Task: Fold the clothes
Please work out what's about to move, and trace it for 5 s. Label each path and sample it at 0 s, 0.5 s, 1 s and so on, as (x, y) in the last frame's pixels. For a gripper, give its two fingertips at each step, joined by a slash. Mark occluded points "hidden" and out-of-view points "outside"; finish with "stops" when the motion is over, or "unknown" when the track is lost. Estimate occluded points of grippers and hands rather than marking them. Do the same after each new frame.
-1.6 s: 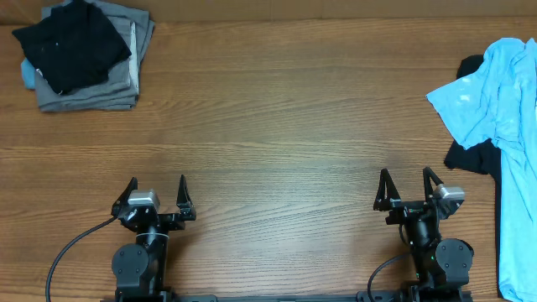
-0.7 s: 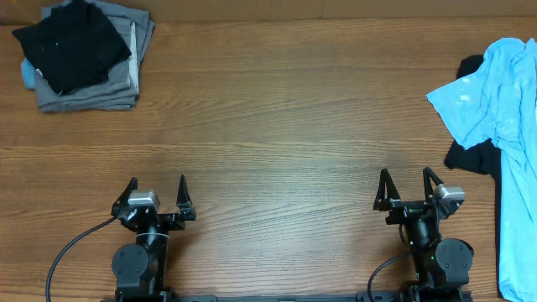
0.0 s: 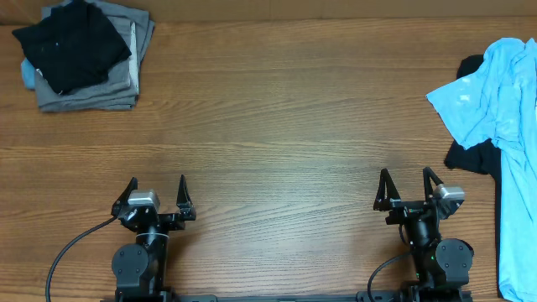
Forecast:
light blue printed T-shirt: (507, 147) (507, 147) (507, 147) (507, 147) (507, 147) (507, 147) (507, 147) (507, 147) (507, 147) (503, 143) (401, 147)
robot's right gripper: (384, 171)/(425, 169) (381, 170)/(420, 164) (368, 189)/(393, 165) (395, 105)/(436, 114) (403, 69)/(443, 82) (431, 83)/(466, 98) (423, 90)/(454, 105) (425, 94)/(451, 106) (440, 100)/(441, 100) (444, 54)/(444, 54) (301, 29)/(301, 29)

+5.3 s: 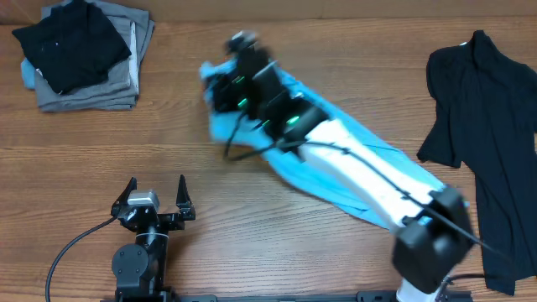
light blue printed T-shirt: (317, 148) (289, 151) (289, 151) (289, 151) (289, 151) (301, 136) (306, 131) (304, 134) stops
robot's right gripper: (203, 86)/(209, 86) (214, 98)/(255, 94) (285, 98)/(325, 98) (290, 136)/(320, 134) (303, 131)/(304, 131) (332, 21)/(332, 21) (370, 25)/(407, 40) (446, 50)/(465, 59) (430, 100)/(430, 100) (429, 126)/(429, 126) (450, 138)/(450, 138)

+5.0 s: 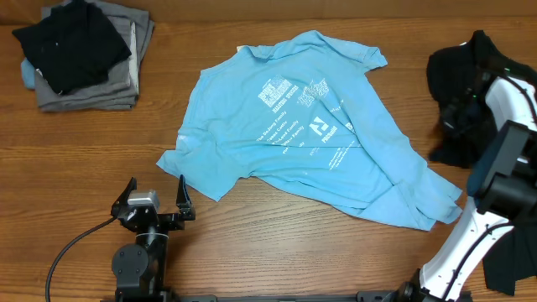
robot's left gripper: (136, 180)/(180, 176) (136, 180)/(180, 176) (136, 180)/(180, 176) (136, 180)/(180, 176) (139, 179)/(183, 176) (139, 179)/(184, 176) (139, 179)/(183, 176) (139, 179)/(183, 176) (140, 175)/(184, 174) (151, 176)/(191, 172) (162, 148)/(200, 141)
robot's right gripper: (450, 138)/(450, 138) (502, 152)/(503, 153) (453, 69)/(493, 102) (398, 142)/(443, 163) (377, 180)/(413, 198) (391, 179)/(412, 195) (393, 182)/(409, 195) (400, 188)/(403, 190) stops

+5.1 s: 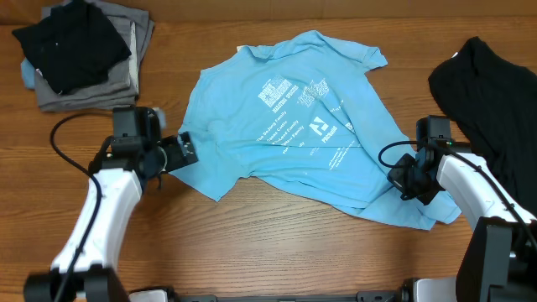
light blue printed T-shirt: (304, 135) (304, 135) (304, 135) (303, 132) (290, 121) (274, 140) (276, 155) (283, 99) (280, 46) (298, 68) (305, 77)
robot's left gripper: (155, 162)/(191, 148) (144, 171)/(173, 150) (160, 162)/(166, 158) (163, 160)/(163, 160) (130, 114)/(130, 114) (59, 123)/(59, 123) (39, 77)/(39, 77) outside outside (117, 82)/(117, 82) (181, 113)/(202, 108)
robot's right gripper: (401, 188)/(401, 188) (397, 190)/(397, 190) (394, 191)/(394, 191) (398, 183)/(398, 183) (420, 128)/(420, 129) (484, 90)/(484, 90) (505, 54)/(505, 54) outside outside (443, 68)/(443, 68) (436, 88)/(436, 88)

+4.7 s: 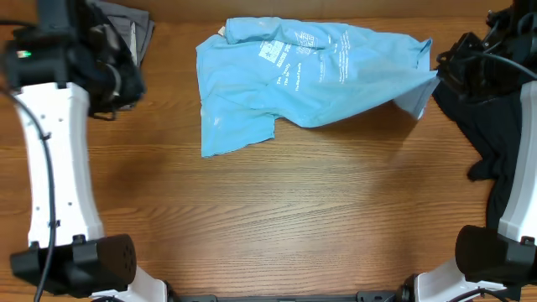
light blue printed T-shirt: (305, 76) (305, 78) (305, 80) (305, 83) (303, 89) (302, 100) (305, 123) (308, 139) (307, 144) stops
robot's left gripper: (136, 96)/(144, 93) (191, 121)/(212, 116) (195, 138)/(213, 134) (204, 144)/(220, 142) (199, 157)/(199, 157) (173, 146)/(173, 146) (167, 187)/(167, 187) (164, 218)/(167, 217) (155, 195)/(197, 181) (186, 138)/(216, 128) (196, 104)/(225, 97)
robot's right gripper: (440, 76)/(440, 76) (434, 95)/(434, 95) (436, 91)/(437, 91) (439, 91)/(439, 91) (439, 92)/(439, 92) (444, 119)/(445, 119) (440, 167)/(440, 167) (448, 180)/(448, 180) (444, 148)/(474, 187) (424, 132)/(453, 166) (397, 142)/(429, 171)

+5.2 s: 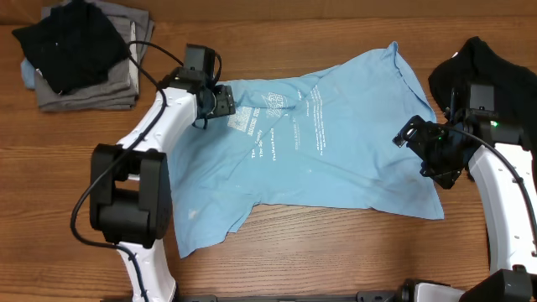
light blue printed T-shirt: (306, 146) (306, 146) (306, 146) (301, 140) (294, 136) stops
robot's left gripper: (199, 110)/(227, 104) (202, 105)/(228, 102) (217, 91)/(218, 91) (207, 50)/(207, 50) (182, 40)/(221, 41) (176, 105)/(213, 107) (163, 137)/(204, 135) (153, 162)/(197, 152) (168, 233)/(209, 218) (176, 254)/(214, 236) (176, 238)/(214, 219)
robot's right gripper: (395, 142)/(427, 171) (395, 141)/(427, 170) (394, 142)/(427, 171) (395, 140)/(426, 168) (396, 136)/(426, 164) (400, 144)/(414, 156) (391, 159)/(422, 183) (391, 158)/(425, 185) (394, 154)/(428, 181) stops

